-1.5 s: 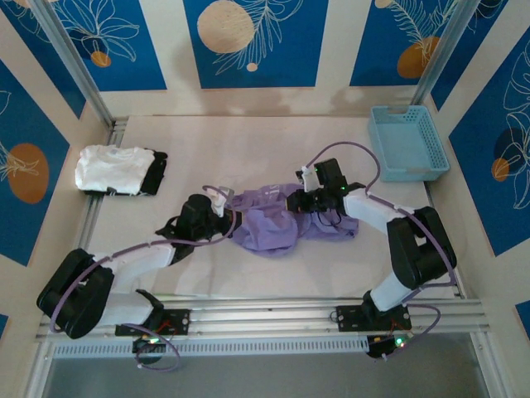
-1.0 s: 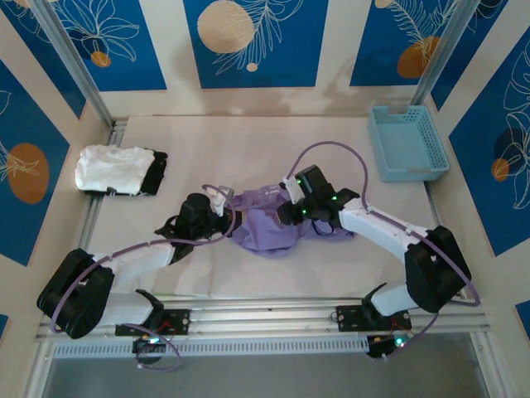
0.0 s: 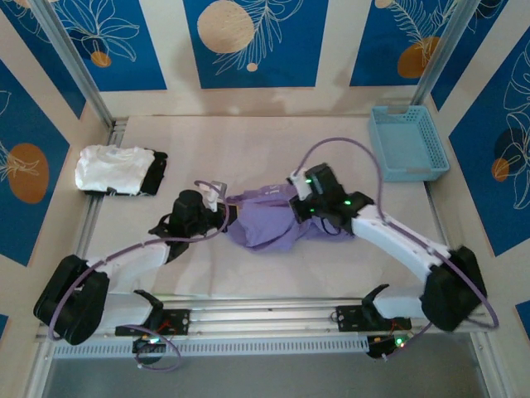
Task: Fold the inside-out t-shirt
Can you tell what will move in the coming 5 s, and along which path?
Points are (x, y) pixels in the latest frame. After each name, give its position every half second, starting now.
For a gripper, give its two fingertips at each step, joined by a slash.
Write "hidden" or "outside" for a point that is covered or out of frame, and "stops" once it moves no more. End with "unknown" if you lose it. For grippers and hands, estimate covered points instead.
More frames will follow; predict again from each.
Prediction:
purple t-shirt: (283, 217) (284, 219) (284, 221) (284, 224) (285, 228) (287, 224) (292, 204) (271, 197) (268, 203) (265, 209) (269, 210)
robot's left gripper: (238, 207)/(238, 207) (227, 196)/(227, 196) (244, 228)/(244, 228) (265, 262)/(269, 268) (212, 210)/(229, 210) (220, 213)/(228, 211) (238, 146)/(238, 146) (225, 210)/(225, 210) (200, 229)/(216, 229) (229, 207)/(246, 211) (256, 198)/(256, 198)
robot's right gripper: (294, 201)/(294, 201) (287, 191)/(287, 191) (302, 219)/(302, 218) (326, 235)/(334, 236) (299, 200)/(318, 198) (292, 203)/(301, 201) (318, 137)/(319, 137) (311, 218)/(324, 214) (270, 207)/(286, 200) (279, 195)/(279, 195) (290, 184)/(291, 184)

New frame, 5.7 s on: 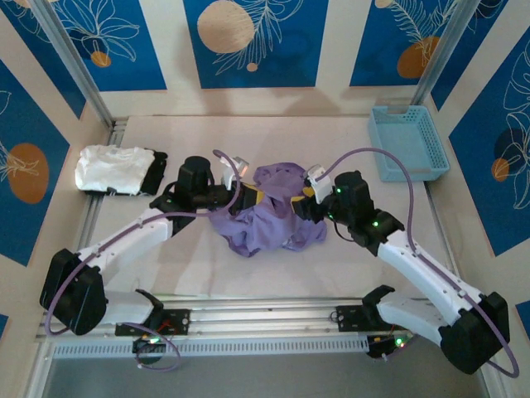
robot's left gripper: (262, 194)/(262, 194) (262, 196)/(262, 196) (226, 196)/(240, 201) (248, 210)/(260, 214) (263, 208)/(263, 208) (250, 199)/(250, 199) (251, 206)/(251, 206) (250, 206)/(250, 206) (230, 193)/(238, 196) (236, 201)/(245, 209) (253, 205)/(259, 210)
robot's right gripper: (293, 199)/(304, 191) (279, 202)/(283, 197) (271, 199)/(271, 199) (268, 199)/(268, 199) (275, 198)/(275, 198) (283, 201)/(283, 201) (272, 217)/(280, 206) (265, 205)/(265, 205) (265, 201)/(265, 200) stops

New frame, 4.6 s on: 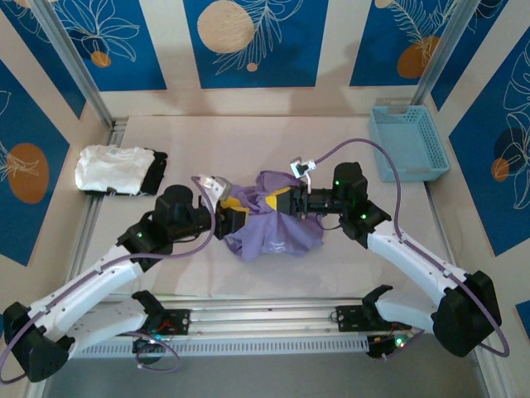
robot's left gripper: (240, 203)/(249, 211) (257, 205)/(260, 207) (256, 207)/(256, 207) (256, 199)/(261, 206) (266, 202)/(266, 202) (264, 198)/(264, 198) (263, 199)/(263, 199) (246, 189)/(246, 189) (244, 202)/(253, 207) (248, 200)/(248, 200) (252, 214)/(252, 214)
robot's right gripper: (267, 199)/(267, 198) (268, 199)/(268, 199) (277, 198)/(277, 198) (275, 200)/(275, 199) (279, 191)/(280, 190) (285, 210)/(290, 202) (272, 208)/(272, 208) (281, 207)/(281, 207) (278, 205)/(278, 205) (286, 218)/(287, 214) (281, 215)/(288, 203)

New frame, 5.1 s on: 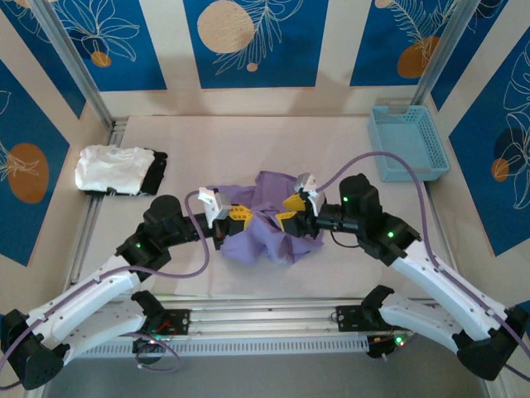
robot's left gripper: (252, 215)/(252, 215) (252, 214)/(252, 214) (248, 220)/(249, 223) (253, 200)/(261, 216) (276, 207)/(276, 209) (277, 203)/(277, 203) (275, 206)/(275, 206) (254, 195)/(264, 202) (257, 212)/(265, 219) (264, 213)/(264, 213) (251, 219)/(251, 219)
robot's right gripper: (277, 217)/(283, 205) (278, 211)/(278, 211) (288, 197)/(288, 196) (286, 200)/(286, 200) (284, 205)/(284, 204) (281, 209)/(285, 203) (277, 214)/(284, 204) (274, 204)/(274, 204) (272, 200)/(272, 200) (280, 198)/(280, 198) (283, 199)/(284, 199)

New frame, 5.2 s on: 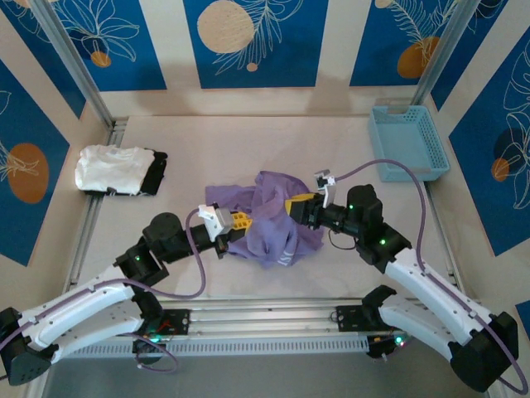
robot's left gripper: (252, 220)/(252, 220) (246, 223)/(246, 223) (245, 223)/(245, 223) (240, 210)/(240, 210) (245, 208)/(245, 208) (242, 205)/(242, 205) (241, 200)/(241, 200) (240, 199)/(240, 199) (235, 183)/(235, 183) (223, 157)/(223, 157) (246, 239)/(246, 239)
robot's right gripper: (286, 202)/(292, 199) (286, 201)/(297, 193) (269, 203)/(274, 203) (278, 185)/(278, 184) (270, 190)/(278, 191) (273, 188)/(274, 188) (273, 182)/(280, 184) (267, 197)/(267, 197) (282, 172)/(282, 172) (297, 150)/(297, 149) (297, 218)/(297, 218)

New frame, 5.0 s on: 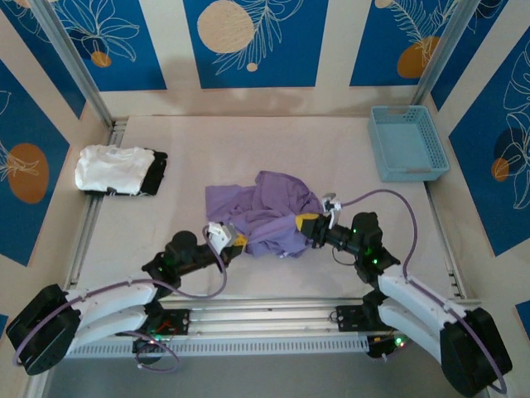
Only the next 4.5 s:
robot's left gripper: (246, 238)/(246, 238) (247, 253)/(247, 253) (247, 257)/(247, 257) (241, 257)/(241, 257) (244, 264)/(244, 264) (246, 255)/(246, 255) (255, 275)/(255, 275) (255, 273)/(255, 273) (251, 258)/(251, 258) (226, 228)/(226, 228)
robot's right gripper: (297, 217)/(297, 217) (301, 248)/(307, 246) (291, 249)/(302, 247) (294, 259)/(294, 259) (300, 248)/(300, 248) (309, 248)/(310, 248) (306, 236)/(307, 235) (305, 238)/(305, 238) (305, 238)/(306, 238) (299, 212)/(312, 210)

